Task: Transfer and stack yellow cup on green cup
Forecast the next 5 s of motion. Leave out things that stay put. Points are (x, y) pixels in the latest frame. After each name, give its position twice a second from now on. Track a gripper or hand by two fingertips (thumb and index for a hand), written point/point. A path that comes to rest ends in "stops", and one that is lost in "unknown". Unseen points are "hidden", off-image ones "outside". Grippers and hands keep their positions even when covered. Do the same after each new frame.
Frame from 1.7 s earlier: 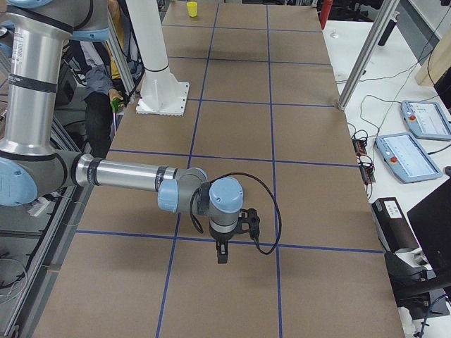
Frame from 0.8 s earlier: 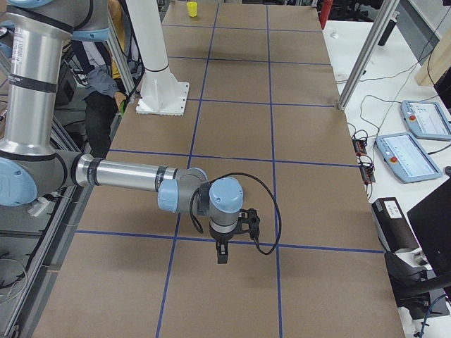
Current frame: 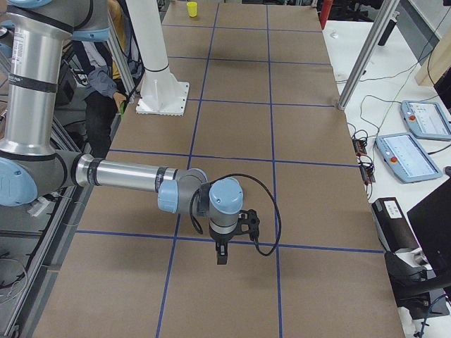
robot's left gripper: outside outside outside outside outside outside outside outside outside (201, 3)/(209, 1) (194, 5)/(202, 2)
robot's right gripper: (219, 232)/(221, 258) (218, 233)/(219, 259) (218, 233)/(219, 259) (218, 233)/(219, 259) (219, 233)/(220, 259) (219, 232)/(221, 258) (224, 231)/(227, 256) (230, 228)/(235, 252) (231, 227)/(236, 251) (232, 224)/(237, 249) (233, 222)/(239, 246)

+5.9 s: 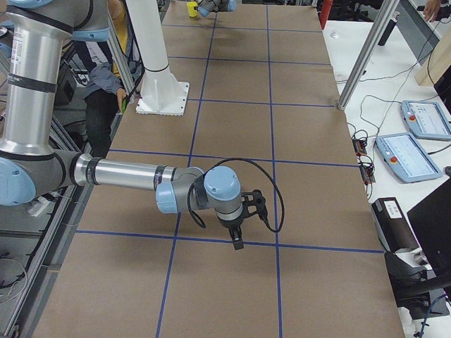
robot's left gripper: (193, 7)/(199, 5) (190, 9)/(197, 6) (188, 9)/(193, 5) (187, 9)/(192, 6) (187, 9)/(192, 6) (187, 9)/(191, 6) outside outside outside outside outside

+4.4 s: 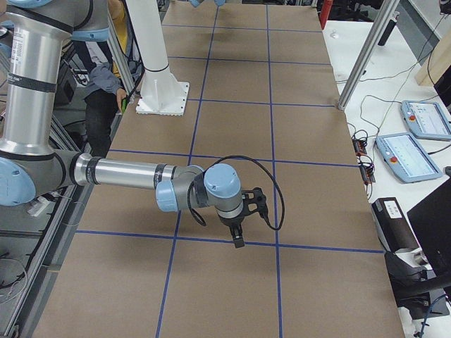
yellow cup: hidden hidden hidden hidden hidden hidden (259, 11) (257, 21) (254, 31) (251, 41) (248, 49)
robot's left gripper: outside outside outside outside outside outside/(256, 4) (262, 13)/(255, 17) (257, 28)/(247, 29) (257, 33)/(246, 34) (257, 42)/(245, 41) (255, 50)/(244, 51)
robot's right gripper: (234, 217)/(240, 241) (235, 216)/(240, 240) (235, 215)/(239, 240) (235, 213)/(240, 238) (235, 212)/(240, 236) (236, 206)/(241, 231) (237, 197)/(244, 222) (246, 177)/(254, 201) (263, 140)/(271, 162) (267, 98)/(273, 119) (258, 70)/(261, 88)

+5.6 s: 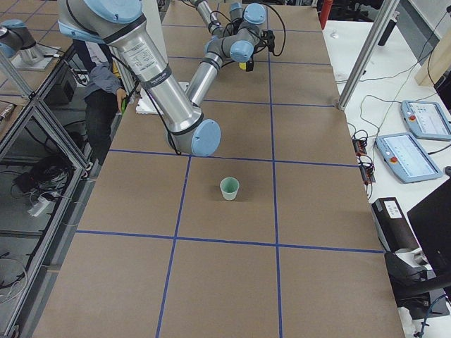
yellow cup: (245, 60) (242, 62) (240, 65) (240, 65) (240, 65) (241, 65) (241, 65) (241, 64) (241, 67) (245, 73) (263, 83)
robot's right gripper: (246, 54)/(248, 71) (246, 48)/(247, 64) (244, 53)/(246, 68) (244, 59)/(246, 73) (242, 61)/(243, 75) (242, 64)/(243, 77) (242, 67)/(243, 74) (242, 69)/(242, 70) (241, 72)/(241, 72) (247, 78)/(247, 78) (267, 88)/(267, 89)

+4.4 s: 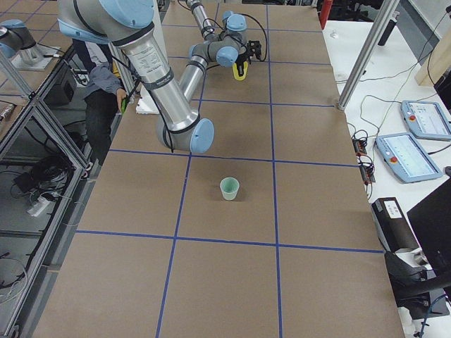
yellow cup: (240, 70) (257, 80) (274, 90) (277, 95) (279, 102) (278, 113) (276, 124) (262, 143) (245, 163) (235, 173) (231, 178)
robot's left gripper: (249, 63)/(234, 66) (255, 60)/(241, 65) (267, 54)/(254, 62) (280, 43)/(270, 53) (284, 27)/(275, 37) (278, 3)/(270, 11) outside outside outside stops
robot's right gripper: (242, 76)/(242, 77) (262, 84)/(262, 85) (274, 95)/(274, 96) (278, 101)/(278, 102) (281, 105)/(281, 106) (282, 114)/(282, 115) (279, 129)/(279, 130) (266, 150)/(266, 151) (243, 173)/(243, 174) (234, 181)/(234, 182) (230, 181)/(230, 182)

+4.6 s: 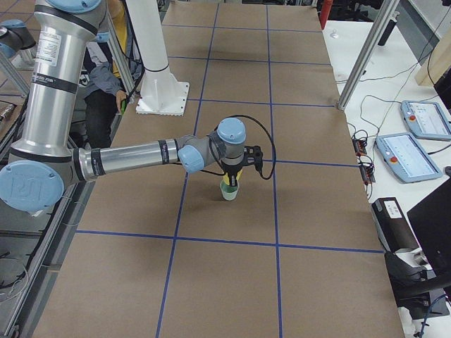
yellow cup: (232, 176) (231, 179) (230, 182) (230, 185) (229, 187) (229, 187) (229, 187) (229, 187) hidden hidden hidden
person's hand: (125, 99)/(121, 107) (125, 99)/(121, 107) (125, 99)/(121, 107) (125, 99)/(121, 107) (124, 100)/(119, 108) (123, 102)/(118, 109) (123, 104)/(117, 111) stops
robot's right gripper: (232, 180)/(233, 181) (230, 182)/(230, 183) (230, 185)/(230, 186) (231, 185)/(231, 186) (233, 181)/(233, 186) (236, 173)/(239, 190) (242, 189)/(246, 210) (242, 203)/(243, 227) (235, 215)/(234, 240) stops

